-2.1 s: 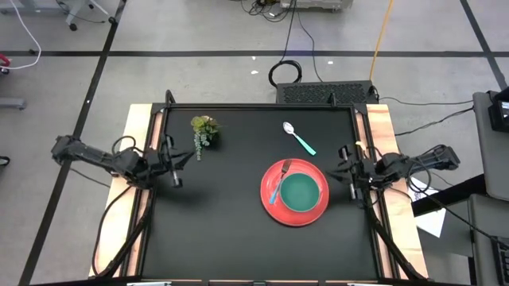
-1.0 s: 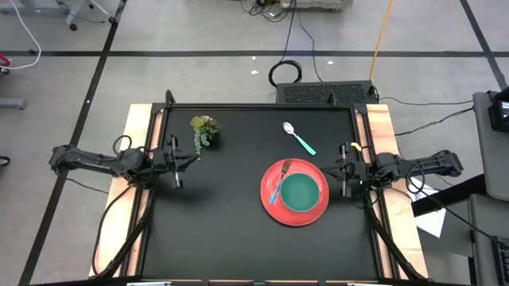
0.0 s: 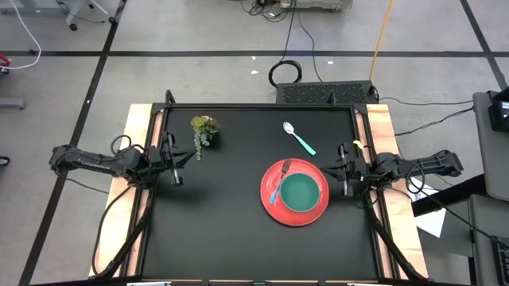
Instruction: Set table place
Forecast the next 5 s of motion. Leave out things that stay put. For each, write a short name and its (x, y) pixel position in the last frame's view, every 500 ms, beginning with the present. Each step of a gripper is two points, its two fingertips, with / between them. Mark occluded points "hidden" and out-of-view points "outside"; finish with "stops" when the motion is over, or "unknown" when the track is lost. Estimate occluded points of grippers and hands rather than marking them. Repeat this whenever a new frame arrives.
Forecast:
right gripper: (321, 169)/(321, 168) (318, 171)/(318, 169) (318, 170)/(318, 168) (318, 170)/(318, 168) (319, 169)/(319, 168) (319, 169)/(319, 168) (318, 160)/(319, 158) (315, 151)/(318, 148) (311, 140)/(315, 137) (307, 137)/(311, 133) (307, 138)/(311, 134)

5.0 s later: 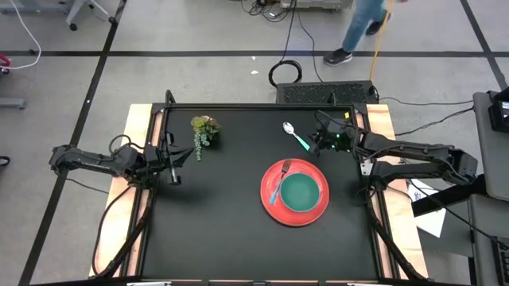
right gripper: (307, 137)/(311, 134) (305, 138)/(309, 135) (302, 136)/(307, 131) (299, 134)/(305, 127) (300, 134)/(305, 126) (301, 136)/(306, 128) (299, 138)/(305, 132) (298, 139)/(305, 134) (298, 142)/(305, 136) stops

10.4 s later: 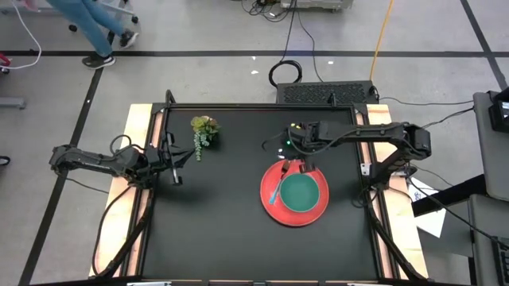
spoon with mint green handle: (302, 151) hidden hidden hidden (314, 164) (316, 164) (316, 164) (311, 165) (307, 167) (305, 167) (301, 171)
right gripper: (300, 153)/(300, 149) (301, 157)/(301, 154) (304, 161)/(303, 158) (307, 166)/(305, 163) (313, 166)/(311, 164) (314, 168)/(313, 165) (315, 168)/(313, 166) (311, 169)/(309, 168) (308, 170)/(305, 169) (306, 171)/(303, 170) (302, 175)/(299, 174)

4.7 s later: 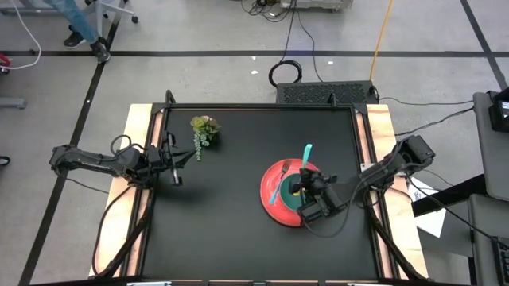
spoon with mint green handle: (305, 168) (299, 174) (299, 175) (302, 174) (310, 168) (312, 173) (311, 177) (312, 177) (313, 178) (314, 180) (317, 179)
right gripper: (305, 171)/(302, 170) (300, 177)/(297, 176) (299, 178)/(297, 178) (302, 177)/(300, 176) (310, 172)/(308, 171) (311, 176)/(309, 175) (310, 180)/(308, 179) (311, 180)/(308, 178) (311, 182)/(309, 180) stops

